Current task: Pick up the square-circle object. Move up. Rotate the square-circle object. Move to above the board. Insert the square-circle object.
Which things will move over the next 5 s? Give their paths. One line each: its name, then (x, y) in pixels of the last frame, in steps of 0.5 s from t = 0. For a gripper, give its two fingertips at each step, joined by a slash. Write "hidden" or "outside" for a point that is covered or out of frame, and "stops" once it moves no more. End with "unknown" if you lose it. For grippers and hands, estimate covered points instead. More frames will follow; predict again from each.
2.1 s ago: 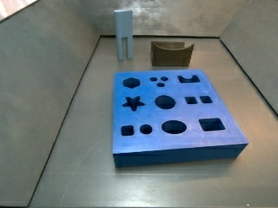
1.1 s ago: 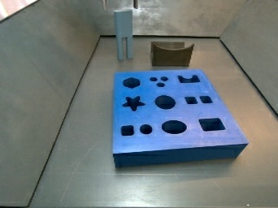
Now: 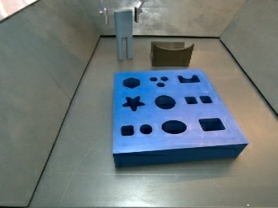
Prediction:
light blue two-legged square-circle peg: (124, 33) (124, 33) (123, 33) (123, 33) (123, 28) (123, 17) (122, 5) (121, 0) stops
gripper: (136, 23)/(110, 25) (135, 25)/(109, 27) (128, 25)/(117, 26) (129, 24)/(118, 25) (129, 24)/(118, 25) (129, 6)/(117, 7) outside outside outside outside outside

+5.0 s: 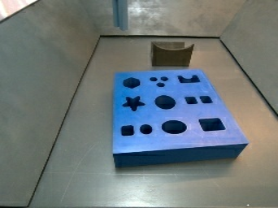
light blue two-legged square-circle peg: (119, 0) (119, 0) (118, 0) (118, 0) (118, 0) (119, 0) (120, 0) (120, 0) (121, 17) (121, 33) (122, 36)
gripper: outside outside outside outside outside outside outside outside (115, 11)/(128, 11) (111, 29)/(135, 29) (108, 14)/(137, 14)

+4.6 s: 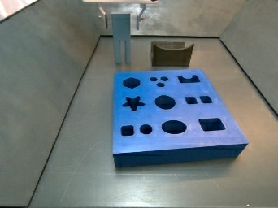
gripper: (109, 29)/(137, 29) (108, 10)/(137, 10) (106, 4)/(136, 2) (107, 6)/(134, 1) (110, 7)/(131, 0) (115, 8)/outside (120, 8)/outside (126, 7)/(117, 0) (131, 7)/(112, 1) (134, 5)/(108, 2) (136, 4)/(106, 3)

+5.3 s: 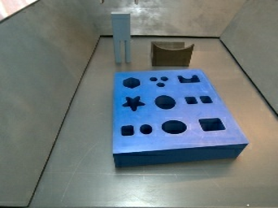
light blue two-legged square-circle peg: (122, 36) (122, 35) (122, 35) (124, 20) (127, 3) (129, 0) (131, 0) (135, 0) (137, 0) (143, 2) (152, 24)
gripper: (136, 4)/(106, 4) (135, 18)/(106, 17) (128, 31)/(116, 31) (133, 14)/(119, 13) outside outside outside outside outside outside (173, 16)/(144, 16)

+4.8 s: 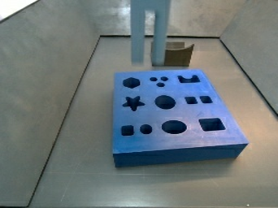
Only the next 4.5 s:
light blue two-legged square-circle peg: (150, 6) (154, 52) (149, 64) (143, 76) (139, 82) (136, 84) (134, 86) (136, 88) (139, 90) (136, 96)
gripper: outside (172, 39)/(143, 39) (165, 56)/(136, 58) (158, 69)/(131, 70) (156, 76)/(130, 77) (152, 79)/(126, 80) (149, 81)/(122, 83) (151, 82)/(124, 84) (157, 84)/(131, 85) (151, 92)/(126, 91)

